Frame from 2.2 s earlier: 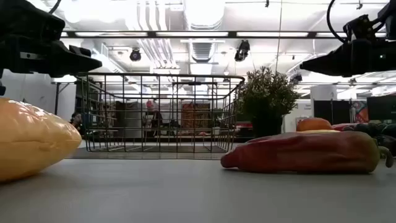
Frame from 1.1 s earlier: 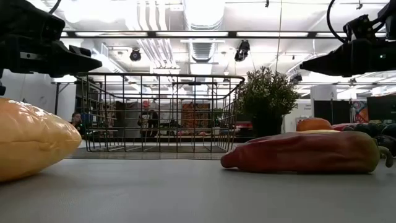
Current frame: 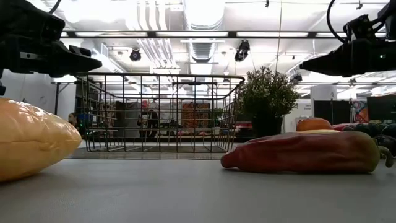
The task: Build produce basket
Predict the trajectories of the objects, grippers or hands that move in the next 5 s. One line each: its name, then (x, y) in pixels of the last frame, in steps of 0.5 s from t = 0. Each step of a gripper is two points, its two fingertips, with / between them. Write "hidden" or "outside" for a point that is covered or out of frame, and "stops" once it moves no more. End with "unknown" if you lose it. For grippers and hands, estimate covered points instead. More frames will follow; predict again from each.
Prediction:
robot's left gripper: (99, 71)/(99, 71) (99, 71)/(99, 71) (99, 71)/(99, 71) (101, 66)/(100, 66) (102, 34)/(102, 33) (100, 16)/(100, 15) (103, 19)/(103, 18) (99, 0)/outside outside stops
robot's right gripper: (301, 76)/(298, 75) (301, 76)/(298, 75) (301, 76)/(298, 75) (301, 73)/(298, 73) (299, 61)/(299, 78) (299, 61)/(299, 78) (299, 61)/(299, 78) (298, 51)/(299, 74) (302, 1)/(293, 32) outside/(266, 26) (271, 23)/(285, 54)

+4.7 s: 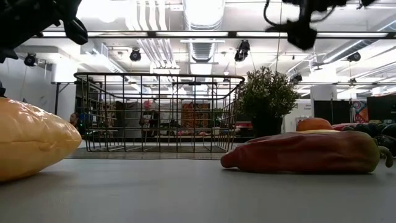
yellow banana: (317, 142) (317, 142) (317, 142) (317, 142) (318, 142) (318, 138) (314, 109) (289, 40) (217, 14) (196, 50) (195, 67)
robot's right gripper: outside/(264, 25) (287, 58)/(306, 75) (296, 108)/(315, 110) (291, 129)/(308, 123) (303, 146)/(317, 139) (308, 146)/(313, 144) (301, 114)/(307, 114) (275, 45)/(279, 50) (199, 5)/(202, 12) (188, 55)/(194, 58) (191, 69)/(197, 70)

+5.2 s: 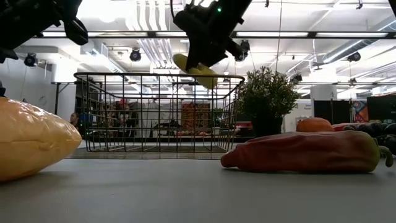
yellow banana: (196, 71) (160, 139) (165, 139) stops
robot's right gripper: (189, 71)/(197, 72) (193, 58)/(204, 61) (219, 23)/(224, 30) (241, 14)/(240, 22) outside/(249, 8) (261, 3)/(257, 14) stops

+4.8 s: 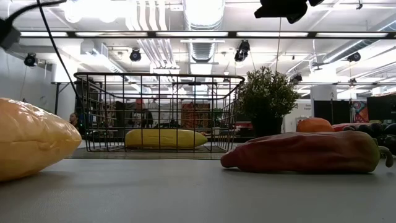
pink dragon fruit: hidden (30, 37) (84, 23) (139, 9) (162, 3) (164, 3) (172, 19) (191, 57) (202, 81) (209, 87) (209, 91)
robot's right gripper: (260, 2)/(256, 13) (259, 1)/(255, 14) outside outside outside outside outside (188, 45)/(192, 49) (196, 64)/(200, 66) (199, 70)/(207, 74) (201, 75)/(210, 78)

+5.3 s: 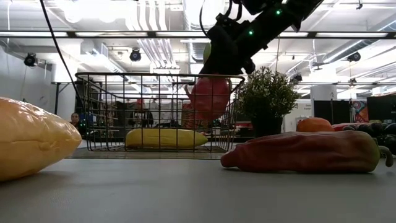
pink dragon fruit: (210, 93) (206, 102) (202, 113) (201, 116) stops
glossy yellow-orange fruit: (28, 139) (28, 139) (28, 139) (28, 139) (28, 139) (28, 139) (28, 139) (28, 139) (30, 139) (33, 141) (36, 118)
robot's left gripper: outside outside outside outside outside (11, 65)/(51, 19) outside/(36, 92) outside/(36, 89) outside/(33, 104) outside/(19, 119) outside/(20, 115)
robot's right gripper: (201, 75)/(210, 78) (201, 75)/(210, 78) (197, 69)/(212, 77) (206, 44)/(216, 52) outside/(241, 5) outside outside stops

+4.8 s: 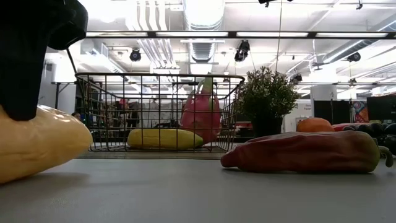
glossy yellow-orange fruit: (34, 141) (58, 77) (139, 20) (153, 88) (153, 108) (154, 125) (157, 131) stops
robot's left gripper: outside/(25, 121) (28, 55)/(34, 33) (148, 25)/(148, 13) (150, 89)/(146, 89) (150, 113)/(145, 115) (153, 109)/(147, 112) (166, 68)/(163, 64) outside outside outside outside
robot's right gripper: outside outside outside outside outside/(260, 1) outside/(261, 3) outside/(278, 30) (308, 64)/(283, 80) (307, 142)/(283, 137) (312, 117)/(286, 121) (355, 161)/(311, 154)

